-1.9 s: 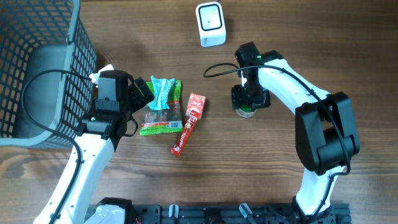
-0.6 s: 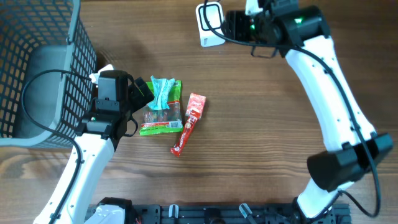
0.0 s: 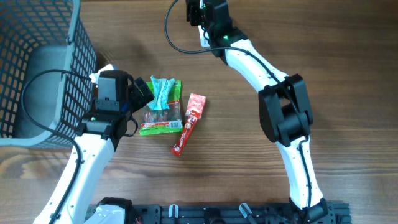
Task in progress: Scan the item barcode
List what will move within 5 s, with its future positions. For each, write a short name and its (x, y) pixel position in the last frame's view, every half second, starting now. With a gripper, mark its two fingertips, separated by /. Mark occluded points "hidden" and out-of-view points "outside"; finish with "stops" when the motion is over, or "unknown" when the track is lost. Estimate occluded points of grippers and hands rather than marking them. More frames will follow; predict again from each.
red stick sachet: (185, 133) (185, 133) (185, 133) (185, 133) (185, 133) (186, 133) (192, 132) (219, 120) (246, 108) stops
right gripper: (190, 10)/(211, 7) (226, 0)/(228, 10) (246, 18)/(244, 33) (266, 36)/(260, 57) (212, 96)/(209, 112) (188, 116)/(191, 129) (194, 123)/(199, 128) (220, 114)/(225, 121) (247, 106)/(251, 114) (246, 105)/(250, 114) (243, 105)/(247, 114)

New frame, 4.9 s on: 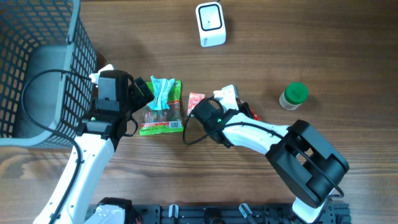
red stick sachet: (244, 107) hidden (227, 111) (229, 110) (231, 108) (233, 107) (248, 105) (258, 102) (256, 103) stops
right gripper: (245, 105)/(249, 114) (237, 106)/(241, 113) (239, 102)/(244, 110) (245, 110)/(247, 118) (240, 116)/(241, 122) (239, 115)/(242, 121) (249, 112)/(252, 117) (257, 109)/(262, 113) (261, 107)/(265, 111) (259, 114)/(265, 116) (255, 117)/(262, 118)

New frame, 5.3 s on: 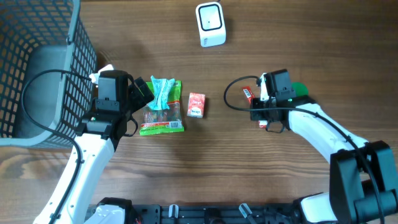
small red and white pack: (196, 105) (196, 105) (196, 105) (196, 105) (196, 105) (197, 105) (202, 105) (208, 103) (209, 102) (210, 100) (206, 103)
right gripper: (254, 116)/(261, 117) (241, 104)/(245, 110) (227, 93)/(228, 102) (216, 87)/(215, 99) (207, 88)/(207, 101) (198, 90)/(198, 103) (195, 93)/(197, 108) (197, 93)/(202, 112) (206, 92)/(207, 111) (211, 93)/(210, 110) (209, 92)/(207, 107)

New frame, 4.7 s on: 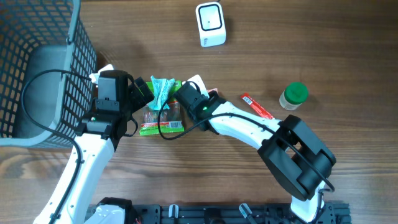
small red and white pack: (210, 100) (203, 105) (204, 103) (205, 101) (206, 100) (207, 100) (204, 100) (224, 75) (228, 75) (232, 75) (236, 81)
right gripper: (211, 93)/(210, 110) (208, 92)/(205, 104) (209, 92)/(206, 102) (210, 91)/(207, 102) (210, 90)/(207, 103) (210, 88)/(208, 103) (207, 91)/(207, 105) (228, 75)/(229, 79) (232, 76)/(232, 80) (235, 76)/(236, 80) (239, 80)/(239, 85)

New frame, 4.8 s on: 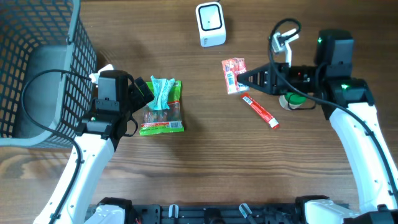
red stick sachet: (260, 111) (260, 111) (260, 111) (260, 111) (260, 111) (260, 111) (260, 111) (252, 111) (231, 113) (214, 114) (213, 114)
small red and white pack: (235, 75) (237, 89) (241, 82) (250, 12) hidden (269, 50) (273, 76) (275, 91) (275, 91) (275, 91) hidden
right gripper: (238, 76)/(238, 80) (240, 86)/(240, 92) (244, 76)/(244, 84) (243, 7)/(244, 14) (214, 11)/(222, 10) (261, 51)/(273, 50) (262, 70)/(281, 68) (254, 88)/(274, 86) (232, 104)/(245, 104) (216, 115)/(226, 117) (222, 116)/(233, 117)

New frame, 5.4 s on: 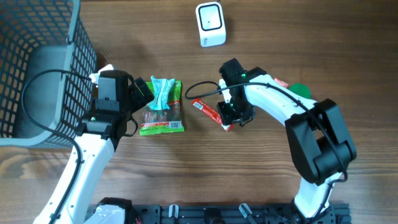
red stick sachet: (212, 114) (212, 101) (216, 83) (225, 65) (226, 28) (221, 18) (218, 22) (219, 21) (223, 36) (240, 68) (256, 100)
right gripper: (223, 121)/(229, 122) (224, 114)/(229, 115) (231, 99)/(235, 102) (237, 80)/(241, 84) (236, 38)/(239, 43) (228, 29)/(231, 33) (223, 35)/(225, 39) (224, 34)/(226, 39) (225, 49)/(230, 54) (235, 79)/(245, 83) (244, 109)/(260, 113)

